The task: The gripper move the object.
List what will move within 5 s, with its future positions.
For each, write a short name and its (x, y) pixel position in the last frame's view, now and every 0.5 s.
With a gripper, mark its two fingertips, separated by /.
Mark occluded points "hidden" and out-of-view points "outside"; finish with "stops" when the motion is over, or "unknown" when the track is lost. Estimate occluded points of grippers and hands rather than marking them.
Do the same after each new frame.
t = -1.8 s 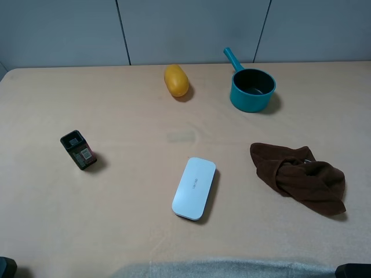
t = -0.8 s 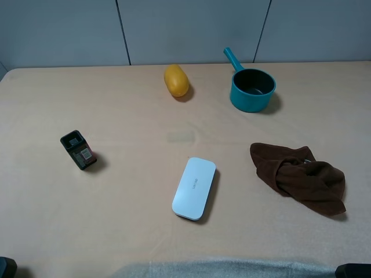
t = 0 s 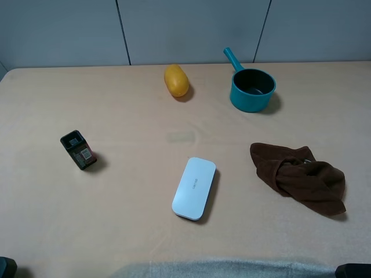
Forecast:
black robot gripper: outside outside outside outside (17, 119)/(33, 147) (47, 125)/(59, 152) (69, 133)/(82, 159) (74, 138)/(87, 164) (78, 143)/(92, 170) (81, 152)/(89, 166) (81, 153)/(89, 166)

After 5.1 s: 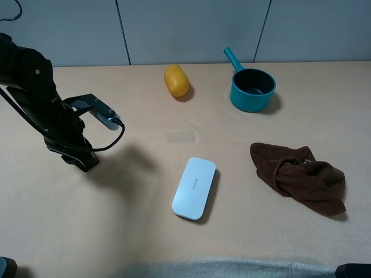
small black box with labels: (81, 152) (79, 133) (79, 106) (81, 80) (96, 67) (125, 60) (136, 67) (137, 71) (138, 75) (140, 78) (142, 81)
black robot gripper: (81, 153)/(89, 166) (77, 135)/(87, 147) (73, 109)/(86, 120) (71, 85)/(89, 94) (85, 72)/(105, 80) (113, 65)/(133, 73) (124, 72)/(143, 79) (126, 76)/(144, 83) (128, 80)/(145, 86) (131, 84)/(147, 89) (132, 87)/(149, 92)

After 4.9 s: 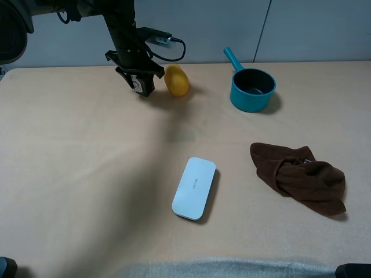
black robot gripper: (133, 87)/(149, 92) (129, 86)/(150, 92) (126, 84)/(152, 93) (121, 75)/(151, 86) (114, 50)/(147, 62) (104, 22)/(142, 33) (81, 8)/(124, 21) (39, 18)/(88, 34) (7, 54)/(38, 70) outside outside

